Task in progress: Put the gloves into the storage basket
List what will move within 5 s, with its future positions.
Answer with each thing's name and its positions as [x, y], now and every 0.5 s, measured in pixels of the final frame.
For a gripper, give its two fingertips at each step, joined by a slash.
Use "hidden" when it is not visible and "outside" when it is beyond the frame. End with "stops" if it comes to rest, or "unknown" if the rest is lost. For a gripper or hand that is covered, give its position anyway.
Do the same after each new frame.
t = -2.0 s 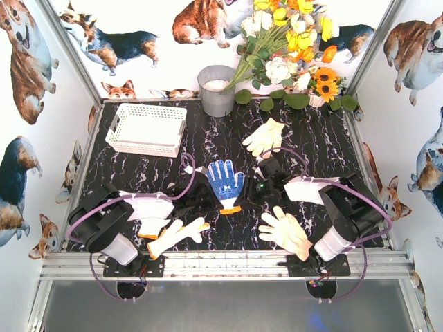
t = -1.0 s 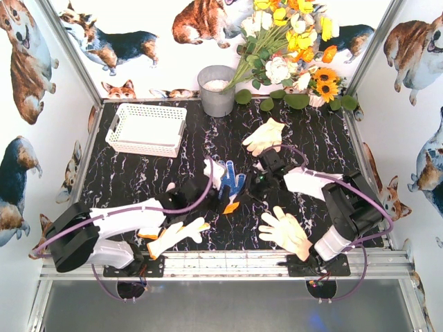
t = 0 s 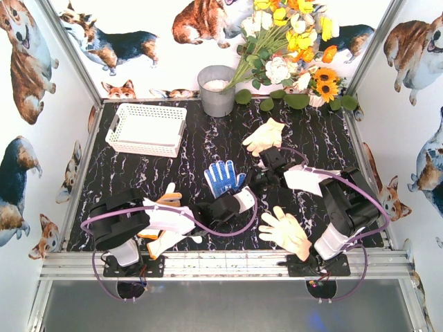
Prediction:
blue dotted work gloves: [226, 186] [227, 188] [229, 191] [230, 194] [230, 196] [228, 196] [231, 198] [234, 195] [233, 182] [232, 179] [228, 179]
robot's left gripper: [230, 202]/[234, 208] [231, 205]/[231, 205] [233, 209]/[233, 209] [235, 210]/[235, 210] [235, 213]/[235, 213] [231, 210]/[238, 219] [213, 187]/[231, 194] [210, 193]/[223, 187] [218, 185]/[225, 176] [224, 179]/[226, 169] [226, 170]/[227, 160]
robot's right gripper: [232, 198]/[233, 199] [230, 194]/[236, 201] [229, 190]/[239, 203] [225, 192]/[233, 204] [227, 197]/[231, 203] [227, 198]/[227, 199] [227, 194]/[227, 195] [227, 187]/[228, 188] [226, 173]/[226, 174] [224, 170]/[225, 171] [219, 171]/[219, 172]

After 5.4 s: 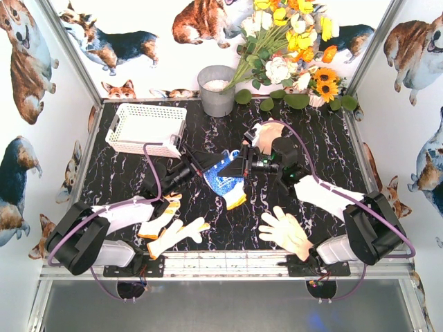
blue dotted work gloves: [226, 179] [223, 176] [219, 173] [211, 165] [206, 157] [201, 147] [194, 134] [185, 123] [175, 120] [171, 121] [164, 126]
robot's left gripper: [224, 164]/[224, 156] [222, 159]/[222, 155] [219, 156]/[219, 156] [210, 150]/[210, 150] [207, 141]/[207, 141] [204, 136]/[204, 135] [194, 118]/[194, 118] [186, 107]/[186, 107] [168, 102]/[168, 102] [161, 106]/[161, 106] [157, 117]/[157, 117]
robot's right gripper: [218, 174]/[218, 175] [218, 177]/[218, 177] [216, 175]/[216, 175] [208, 168]/[209, 168] [207, 162]/[212, 164] [212, 160]/[220, 161] [223, 161]/[234, 162] [226, 166]/[238, 168] [226, 167]/[238, 168] [227, 170]/[240, 172] [229, 170]/[241, 172]

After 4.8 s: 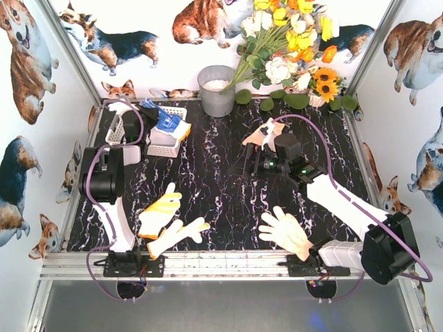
blue dotted work gloves: [167, 121] [160, 129] [157, 130] [154, 133] stops
white glove with yellow palm: [159, 213] [159, 213] [159, 213] [159, 213] [159, 213] [159, 213] [159, 213] [159, 213] [159, 213] [160, 212] [149, 195]
robot's left gripper: [157, 109]/[157, 109] [155, 121]/[155, 121] [149, 123]/[149, 123] [146, 122]/[146, 122] [142, 126]/[149, 120] [126, 119]/[142, 106] [117, 120]/[135, 108] [146, 184]/[164, 172] [148, 220]/[159, 206] [154, 213]/[158, 206] [149, 198]/[149, 198]
robot's right gripper: [228, 171]/[241, 173] [230, 170]/[242, 172] [230, 170]/[243, 171] [232, 169]/[245, 171] [233, 168]/[246, 170] [233, 168]/[246, 169] [239, 169]/[253, 170] [237, 185]/[250, 188] [234, 184]/[247, 187] stops

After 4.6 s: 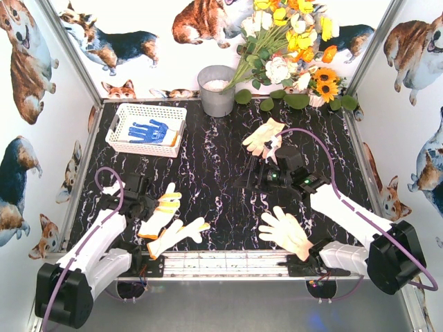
white glove with yellow palm: [160, 212] [147, 192] [165, 189] [202, 195] [211, 192] [211, 192] [211, 192] [218, 192] [229, 193] [233, 192] [233, 192]
robot's left gripper: [154, 210]/[157, 206] [147, 193]/[147, 193] [171, 189]/[171, 189] [209, 198]/[209, 198] [207, 182]/[223, 173] [202, 193]/[219, 199] [199, 198]/[215, 209] [213, 199]/[213, 199] [245, 184]/[245, 184] [210, 190]/[219, 190] [227, 201]/[229, 201]
robot's right gripper: [234, 184]/[246, 188] [234, 184]/[246, 187] [234, 182]/[247, 185] [239, 181]/[252, 185] [242, 185]/[256, 190] [238, 191]/[252, 196] [241, 188]/[255, 194] [246, 187]/[260, 193] [264, 180]/[280, 186] [259, 182]/[273, 187] [244, 197]/[248, 198]

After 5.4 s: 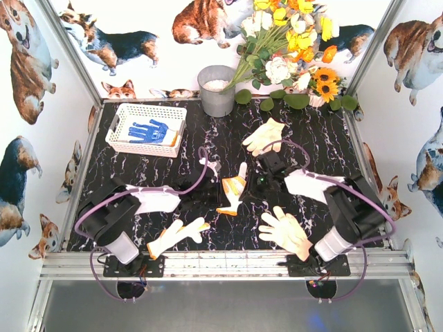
white glove with yellow palm: [176, 236] [176, 236] [176, 236] [176, 236] [176, 236] [187, 225] [196, 201] [180, 196] [184, 195] [193, 196] [202, 198]
robot's left gripper: [230, 205]/[231, 205] [230, 208]/[230, 208] [224, 218]/[229, 219] [205, 202]/[220, 203] [188, 223]/[205, 226] [201, 222]/[201, 222] [187, 177]/[195, 175] [170, 194]/[185, 189] [172, 215]/[182, 209] [170, 198]/[170, 198] [195, 205]/[195, 205]
robot's right gripper: [239, 199]/[242, 200] [227, 182]/[229, 183] [231, 158]/[236, 160] [246, 179]/[255, 183] [251, 187]/[260, 190] [252, 186]/[261, 189] [253, 186]/[262, 190] [256, 184]/[266, 188] stops

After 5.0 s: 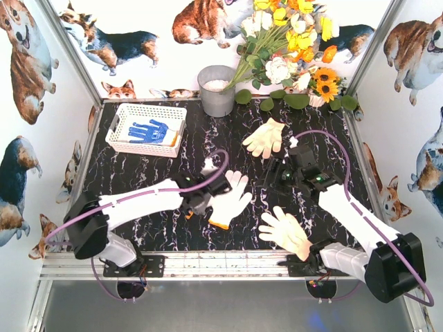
white glove with yellow palm: [203, 198] [214, 209] [215, 209] [215, 208] [216, 206] [218, 203] [221, 199] [224, 198] [228, 199] stops
robot's left gripper: [195, 207]/[195, 207] [207, 220]/[217, 227] [194, 206]/[207, 205] [200, 213]/[207, 210] [206, 208]/[210, 206] [206, 202]/[206, 202] [211, 189]/[211, 189] [217, 186]/[217, 186] [213, 195]/[218, 194] [218, 200]/[220, 200] [221, 199]/[221, 199]
robot's right gripper: [256, 183]/[266, 187] [249, 186]/[259, 191] [231, 201]/[241, 206] [223, 207]/[233, 212] [219, 203]/[227, 207] [223, 200]/[223, 201] [230, 187]/[230, 187] [236, 185]/[236, 185] [239, 189]/[239, 189] [237, 193]/[238, 193] [237, 193]/[237, 193]

